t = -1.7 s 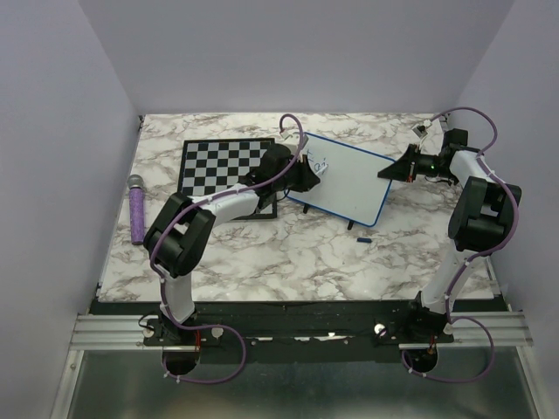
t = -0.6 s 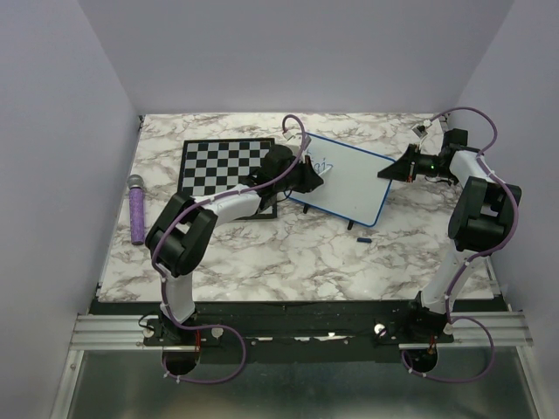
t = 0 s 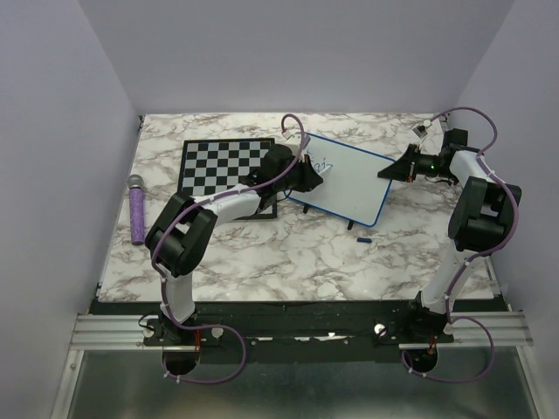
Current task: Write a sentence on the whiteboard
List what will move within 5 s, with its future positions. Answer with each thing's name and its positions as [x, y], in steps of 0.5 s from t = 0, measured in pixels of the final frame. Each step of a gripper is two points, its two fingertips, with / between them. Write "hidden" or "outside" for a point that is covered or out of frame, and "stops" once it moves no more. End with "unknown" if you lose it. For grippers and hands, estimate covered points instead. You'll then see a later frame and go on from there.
white marker pen: [323, 171] [323, 167] [322, 166] [322, 166] [322, 167] [323, 169] [322, 173] [319, 178] [318, 182] [319, 182] [320, 177]
robot's left gripper: [320, 179]/[321, 179] [320, 176]/[321, 176] [321, 172]/[321, 172] [321, 174]/[321, 175] [321, 174]/[321, 174] [320, 176]/[321, 176] [320, 180]/[320, 180] [317, 186]/[317, 186] [316, 189]/[316, 189] [318, 191]/[318, 191] [320, 186]/[321, 186]

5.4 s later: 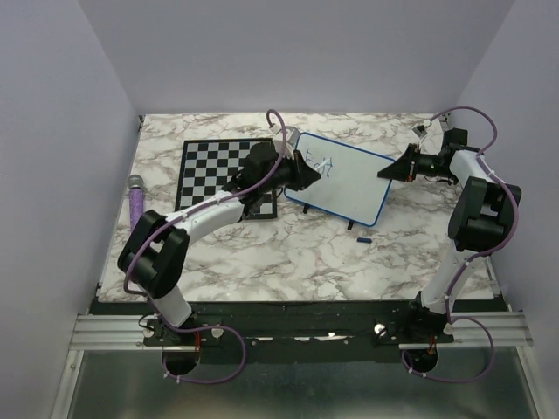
white marker pen: [320, 167] [307, 164] [305, 184] [305, 184] [316, 181] [328, 173] [331, 170] [329, 172] [329, 172] [328, 176] [327, 180]
robot's left gripper: [318, 173]/[319, 174] [305, 172]/[306, 172] [301, 195]/[302, 195] [303, 193]/[304, 193] [315, 190]/[316, 190] [327, 181]/[328, 181] [327, 179]/[328, 179] [327, 179]/[327, 179] [327, 180]/[327, 180] [327, 182]/[327, 182] [325, 185]/[326, 185]

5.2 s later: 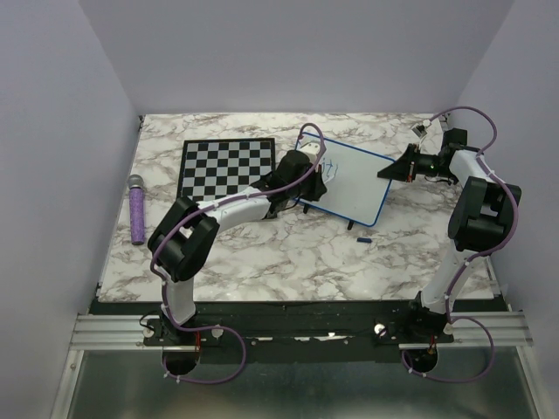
white marker pen: [327, 182] [325, 182] [325, 181] [327, 179] [329, 177] [330, 177] [332, 179] [332, 183] [331, 187] [327, 180] [320, 171]
robot's left gripper: [324, 188]/[324, 189] [320, 193]/[321, 193] [325, 183]/[325, 184] [326, 184]/[326, 184] [326, 186]/[326, 186] [328, 185]/[329, 185] [329, 187]/[330, 187] [328, 190]/[329, 190] [328, 194]/[329, 195] [329, 195]/[330, 195] [312, 173]/[313, 174]

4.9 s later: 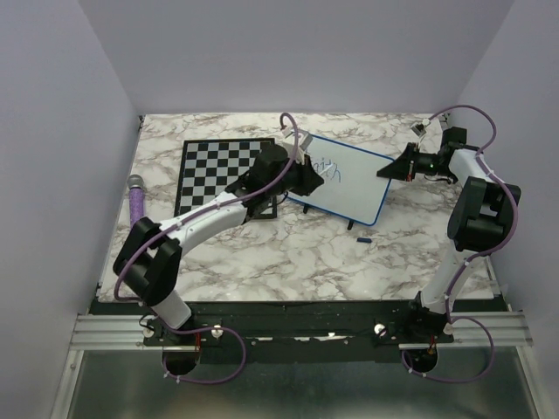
white marker pen: [323, 171] [306, 173] [297, 179] [302, 189] [318, 192] [339, 188] [345, 184] stops
robot's left gripper: [321, 179]/[322, 179] [295, 173]/[296, 173] [296, 190]/[296, 190] [299, 197]/[300, 197] [312, 201]/[313, 201] [342, 195]/[342, 195] [344, 189]/[345, 190] [341, 190]/[342, 191] stops

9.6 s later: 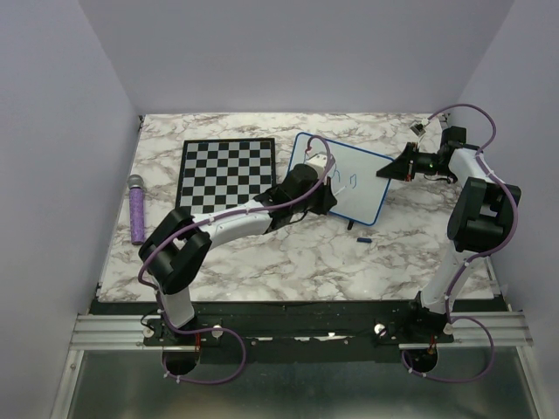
white marker pen: [337, 193] [347, 185] [349, 189] [353, 188] [353, 187] [353, 186] [350, 186] [349, 187] [348, 189] stops
robot's left gripper: [335, 201]/[336, 201] [345, 193]/[346, 193] [347, 196]/[347, 196] [350, 194]/[350, 194] [349, 192]/[350, 193] [348, 192]/[349, 192] [346, 191]/[346, 192] [344, 193]/[345, 193] [344, 194]/[344, 195] [344, 199]/[344, 199] [346, 198]/[346, 199]

